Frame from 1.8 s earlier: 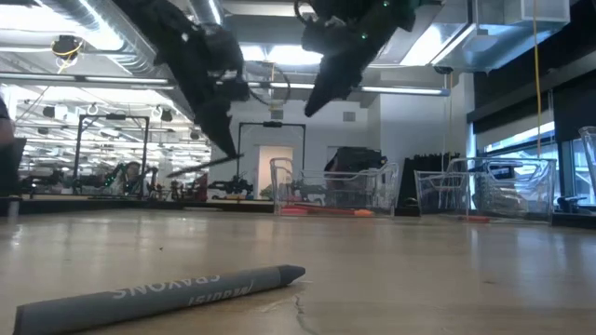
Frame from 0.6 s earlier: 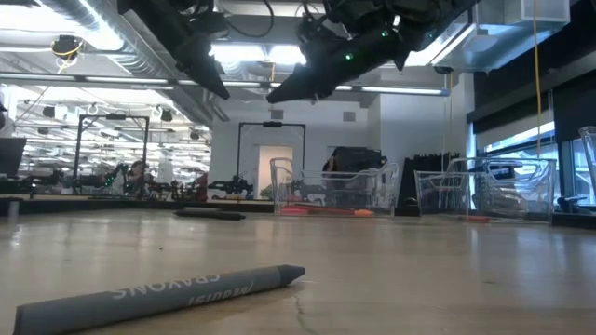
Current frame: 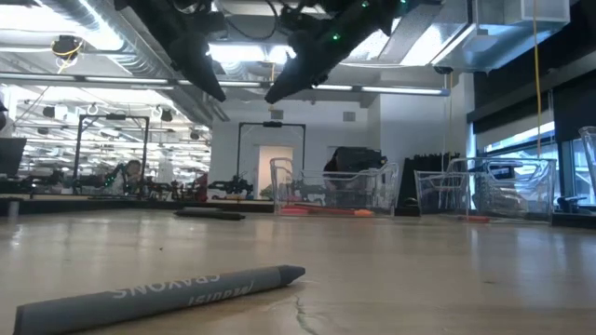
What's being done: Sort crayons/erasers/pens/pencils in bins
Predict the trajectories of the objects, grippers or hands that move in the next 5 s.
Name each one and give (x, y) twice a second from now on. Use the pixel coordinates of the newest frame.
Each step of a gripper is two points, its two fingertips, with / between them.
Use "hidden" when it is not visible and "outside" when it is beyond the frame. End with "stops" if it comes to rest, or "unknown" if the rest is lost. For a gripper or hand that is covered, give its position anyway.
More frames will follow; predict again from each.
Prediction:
black pen: (210, 215) (210, 215) (210, 215) (210, 215) (211, 215) (212, 215) (214, 215) (214, 215) (214, 205) (215, 195) (221, 184)
robot's left gripper: (224, 100)/(224, 100) (211, 78)/(211, 78) (186, 70)/(186, 70) (183, 71)/(183, 71) (183, 71)/(183, 71) (183, 71)/(183, 71) (181, 72)/(181, 72) (180, 73)/(180, 72) (180, 73)/(180, 73) (171, 78)/(170, 78) (169, 80)/(167, 79)
robot's right gripper: (266, 98)/(269, 100) (248, 121)/(252, 122) (221, 167)/(230, 166) (221, 205)/(231, 202) (223, 216)/(233, 213) (232, 221)/(239, 220) (239, 223)/(242, 222) (239, 222)/(241, 222) (233, 203)/(236, 203) (237, 193)/(239, 193) (239, 192)/(241, 192)

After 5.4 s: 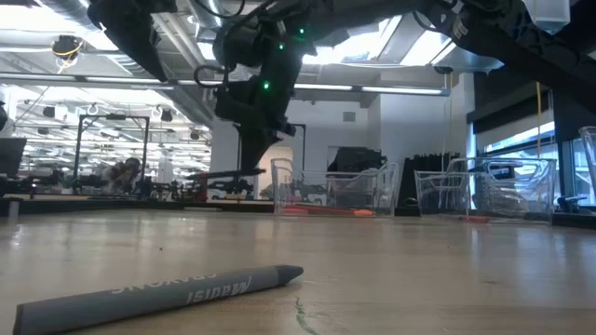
black pen: (225, 174) (237, 154) (281, 138) (316, 104) (410, 68) (486, 39) hidden hidden hidden hidden hidden
robot's left gripper: (166, 81)/(164, 81) (163, 83)/(161, 82) (161, 84)/(160, 83) (176, 74)/(175, 73) (192, 54)/(190, 52) (202, 31)/(199, 28) (208, 14)/(204, 11) (226, 19)/(223, 17) (228, 20)/(224, 17) (228, 20)/(224, 18) (229, 42)/(227, 40)
robot's right gripper: (245, 171)/(247, 171) (255, 151)/(258, 151) (309, 131)/(311, 131) (325, 89)/(328, 90) (412, 59)/(415, 61) outside/(564, 1) outside outside outside outside outside

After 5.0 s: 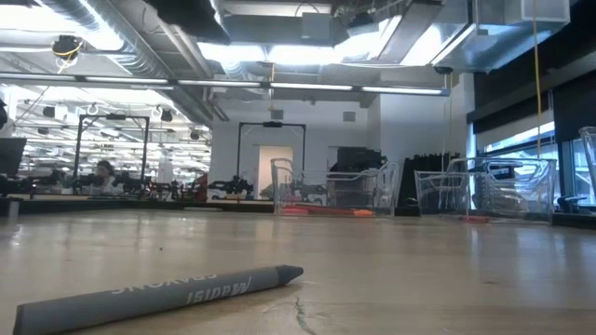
robot's left gripper: (229, 42)/(227, 40) (223, 78)/(224, 77) (215, 133)/(216, 132) (213, 139)/(215, 139) (207, 166)/(211, 166) (214, 183)/(218, 184) (216, 201)/(221, 202) (211, 201)/(215, 202) (210, 210)/(214, 211) (206, 213)/(209, 214) (207, 215)/(207, 215)
robot's right gripper: outside outside (445, 38)/(456, 43) (401, 71)/(410, 71) (353, 76)/(360, 80) (345, 82)/(352, 85) (343, 88)/(351, 91) stops

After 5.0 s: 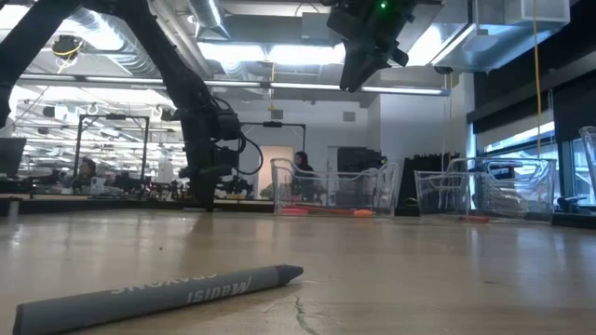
gray crayon: (202, 209) (203, 210) (213, 205) (223, 199) (232, 181) (243, 164) stops
robot's left gripper: (207, 215)/(207, 215) (208, 216)/(208, 216) (222, 199)/(222, 199) (233, 198)/(233, 198) (244, 182)/(244, 182) (256, 160)/(256, 160) stops
robot's right gripper: (342, 89)/(350, 91) (340, 87)/(345, 91) (345, 90)/(349, 93) (346, 123)/(345, 122) (319, 135)/(317, 134) (290, 145)/(290, 142) (281, 147)/(282, 143) (271, 157)/(272, 153) (267, 159)/(268, 155) stops

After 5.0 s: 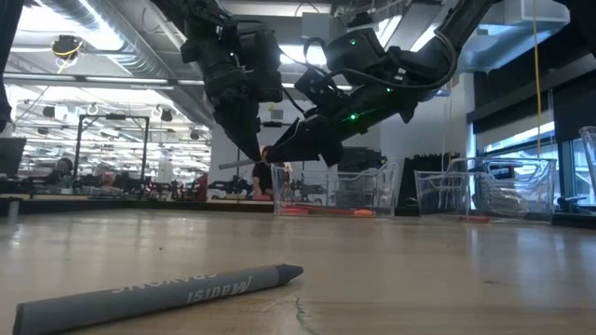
gray crayon: (244, 163) (244, 163) (244, 163) (244, 163) (245, 164) (245, 164) (250, 161) (270, 148) (332, 122) (417, 128) (454, 157)
robot's left gripper: (258, 160)/(258, 160) (258, 160)/(258, 160) (258, 160)/(258, 160) (258, 160)/(258, 160) (258, 160)/(257, 160) (260, 162)/(259, 160) (259, 162)/(258, 160) (247, 121)/(246, 119) (235, 108)/(234, 105) (240, 107)/(239, 104) (241, 106)/(240, 104)
robot's right gripper: (267, 159)/(268, 156) (267, 159)/(268, 156) (267, 158)/(268, 156) (268, 159)/(269, 158) (268, 159)/(269, 158) (268, 159)/(268, 158) (269, 160)/(270, 159) (273, 155)/(274, 154) (341, 105)/(343, 105) (425, 120)/(429, 120) (459, 147)/(463, 146)

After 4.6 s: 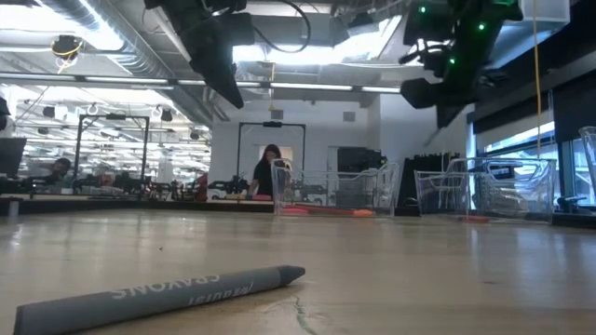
gray crayon: (434, 135) (459, 163) (464, 193) (466, 207) (466, 213) stops
robot's left gripper: (241, 106)/(240, 104) (241, 106)/(240, 104) (241, 106)/(240, 104) (241, 106)/(240, 104) (241, 106)/(240, 104) (242, 106)/(241, 103) (233, 90)/(231, 86) (209, 56)/(206, 48) (183, 16)/(177, 4) outside outside
robot's right gripper: (437, 125)/(441, 124) (461, 154)/(465, 153) (464, 186)/(467, 185) (465, 191)/(468, 189) (462, 188)/(470, 184) (427, 140)/(433, 136) (393, 104)/(393, 103) outside/(367, 8) (385, 42)/(366, 51) (379, 20)/(358, 32) (345, 46)/(295, 65)

